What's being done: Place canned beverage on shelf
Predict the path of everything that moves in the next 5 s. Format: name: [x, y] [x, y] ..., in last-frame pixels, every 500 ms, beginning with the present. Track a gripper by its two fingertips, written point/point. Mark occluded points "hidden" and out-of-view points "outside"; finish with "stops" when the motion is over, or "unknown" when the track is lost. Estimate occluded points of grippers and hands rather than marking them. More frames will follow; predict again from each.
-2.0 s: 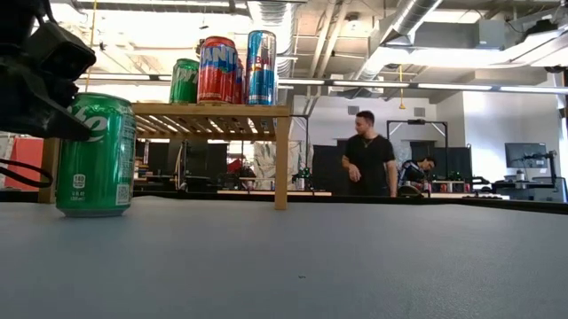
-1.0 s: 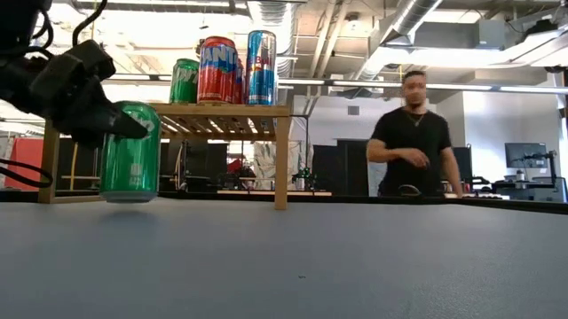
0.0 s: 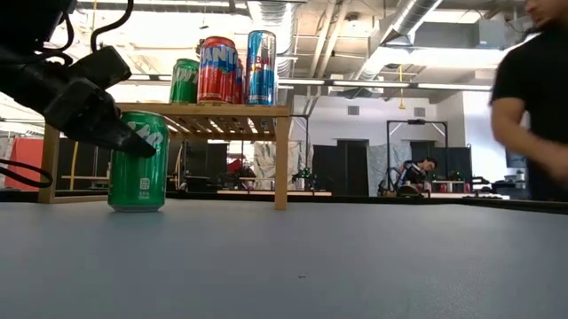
green Sprite can: [138, 161] [137, 160] [138, 160] [139, 159] [139, 159] [139, 159] [139, 159] [145, 159] [149, 144] [156, 147] [158, 154]
robot's left gripper: [157, 148]/[153, 147] [151, 144]/[133, 146] [152, 131]/[126, 134] [164, 140]/[130, 146] [170, 141]/[135, 151] [163, 146]/[125, 147] [160, 147]/[131, 146] [159, 153]/[149, 140] [162, 119]/[156, 105] [171, 136]/[170, 132] [173, 139]/[171, 136]
robot's right gripper: outside outside outside outside outside outside outside outside outside outside [240, 112]/[256, 91]

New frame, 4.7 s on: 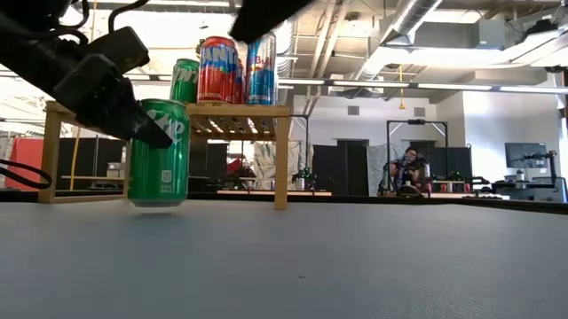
robot's left gripper: [172, 139]/[171, 136] [173, 139]/[171, 136] [172, 141]/[169, 137] [169, 145]/[164, 144] [167, 149]/[159, 147] [170, 143]/[161, 140] [157, 128]/[139, 130] [137, 144]/[109, 152] [131, 144]/[88, 143] [111, 152]/[72, 145] [135, 149]/[100, 151]
robot's right gripper: [223, 38]/[234, 41] [286, 91]/[313, 72] [319, 60]/[349, 59] [314, 94]/[339, 91] [312, 92]/[337, 90] [312, 93]/[337, 90] [312, 93]/[337, 91] [308, 94]/[333, 91] stops

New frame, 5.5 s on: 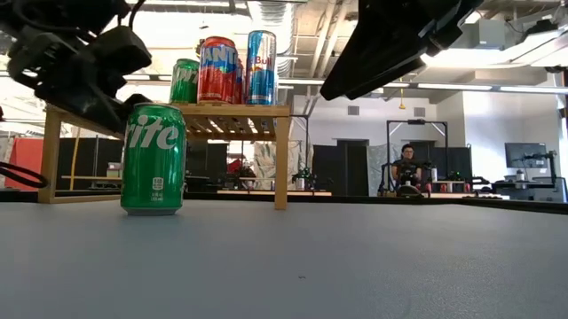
green Sprite can: [154, 159] [154, 159] [154, 159] [147, 93] [150, 30] [159, 36] [169, 61] [171, 67] stops
robot's left gripper: [158, 142]/[121, 124] [184, 144]/[146, 134] [183, 138]/[152, 130] [184, 85]/[152, 65] [172, 19]/[155, 0] [176, 26]/[169, 13] [186, 54]/[182, 42] [187, 57]/[184, 42] [189, 67]/[186, 53] [186, 72]/[184, 59] [185, 71]/[183, 57]

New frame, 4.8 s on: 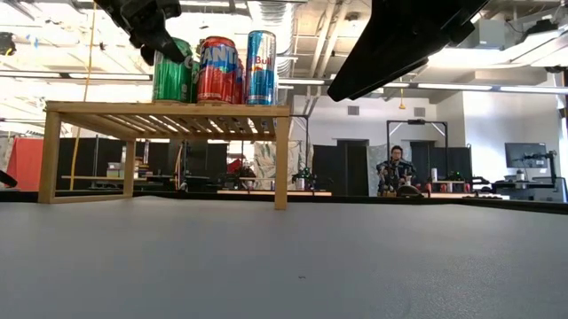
robot's left gripper: [185, 73]/[183, 60] [185, 60]/[183, 46] [187, 25]/[183, 5] outside outside [193, 12]/outside [166, 25]/outside [164, 74]/[150, 50] [155, 94]/[134, 69] [154, 110]/[137, 96] [154, 108]/[136, 95]
robot's right gripper: [318, 99]/[335, 98] [318, 99]/[335, 97] [315, 97]/[333, 97] [276, 87]/[296, 84] [344, 83]/[339, 83] [393, 20]/[392, 21] [424, 15]/[424, 15] [414, 68]/[414, 68] [425, 93]/[425, 93] [429, 100]/[429, 100] [428, 100]/[428, 100]

